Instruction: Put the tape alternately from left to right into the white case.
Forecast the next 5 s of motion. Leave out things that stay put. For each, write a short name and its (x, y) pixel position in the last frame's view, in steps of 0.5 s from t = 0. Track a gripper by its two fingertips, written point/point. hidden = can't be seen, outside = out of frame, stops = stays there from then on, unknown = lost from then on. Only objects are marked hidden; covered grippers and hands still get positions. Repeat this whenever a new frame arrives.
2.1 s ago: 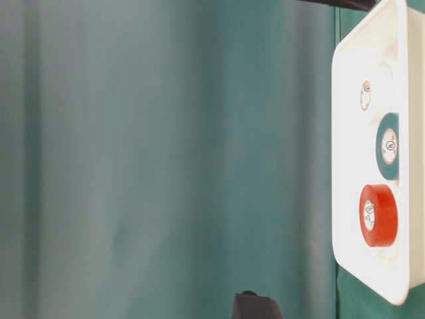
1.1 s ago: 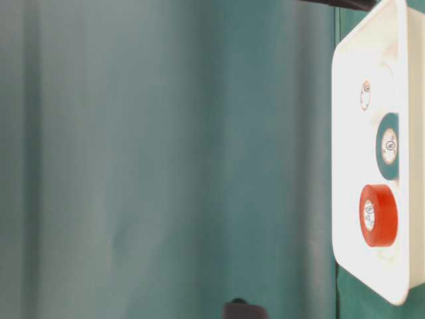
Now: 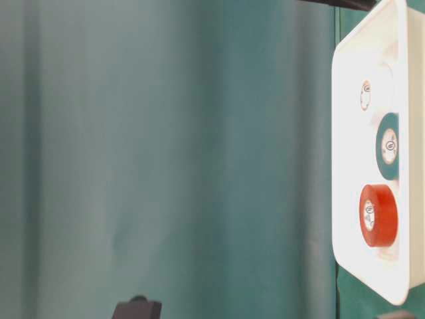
black tape roll: hidden hidden (370, 237) (370, 231) (385, 231) stops
left gripper: outside outside (366, 236)/(359, 234) (367, 230)/(359, 230) (370, 230)/(351, 229) (377, 229)/(348, 229) (371, 248)/(339, 238) (391, 294)/(353, 269) (405, 318)/(365, 288) (402, 316)/(361, 282) (401, 311)/(359, 276)

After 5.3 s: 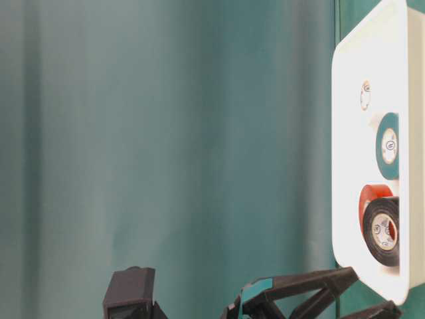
yellow tape roll: hidden hidden hidden hidden hidden hidden hidden hidden (372, 36) (351, 53) (354, 65)
left gripper: (400, 308)/(357, 274) (403, 311)/(360, 276) (406, 313)/(363, 278) (406, 312)/(363, 277) (405, 311)/(362, 276) (405, 311)/(362, 276) (407, 313)/(363, 277) stops
right gripper: outside outside outside outside outside outside outside outside (341, 50)/(362, 37) (326, 62)/(343, 58) (332, 72)/(348, 70)

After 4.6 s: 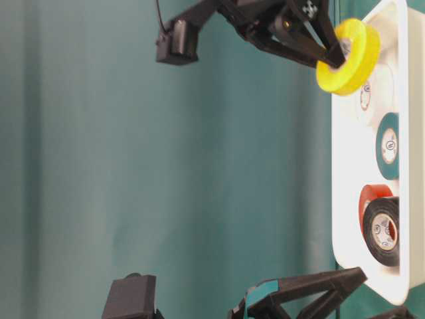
yellow tape roll: (348, 57) (357, 68) (379, 77) (379, 76) (379, 76) (379, 76) (379, 76) (379, 76) (379, 76) hidden hidden
left gripper: (410, 313)/(366, 274) (410, 313)/(367, 275) (410, 313)/(367, 275) (410, 313)/(366, 275) (411, 302)/(368, 267) (417, 244)/(386, 231) (423, 187)/(404, 195) (424, 128)/(424, 151) (424, 83)/(424, 116) outside outside
right gripper: (325, 64)/(341, 61) (334, 74)/(350, 73) (331, 72)/(360, 68) (330, 58)/(360, 52) (315, 23)/(343, 9) (314, 14)/(343, 5) (314, 5)/(342, 1) (313, 3)/(342, 0) (314, 3)/(342, 0) (315, 2)/(343, 0) outside

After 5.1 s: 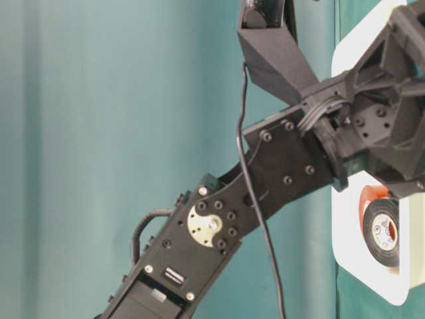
blue tape roll: hidden hidden hidden hidden (419, 99) (372, 130) (339, 146) (350, 149) (361, 152) (368, 154) (368, 154)
left gripper: outside outside outside outside (420, 109)/(406, 133) (364, 138)/(355, 158) (334, 154)/(329, 170) (338, 155)/(330, 176) (341, 157)/(331, 181) (347, 159)/(333, 182) (361, 166)/(340, 181)

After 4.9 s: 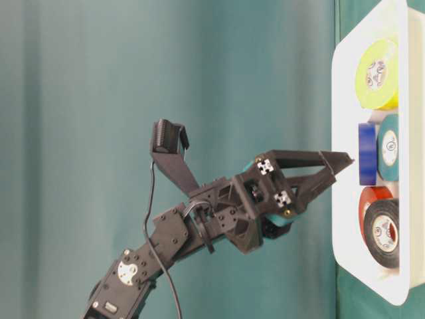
left gripper: (354, 160)/(335, 178) (392, 191)/(359, 196) (384, 218)/(352, 210) (399, 269)/(362, 249) (404, 278)/(366, 257) (408, 286)/(371, 264) (401, 297)/(365, 274) (385, 310)/(352, 286) outside outside outside
right gripper: outside outside outside (340, 17)/(372, 0) (346, 30)/(379, 9) (352, 43)/(385, 18) (349, 47)/(381, 21) (339, 45)/(370, 20) (329, 31)/(359, 11) (319, 11)/(350, 0) outside

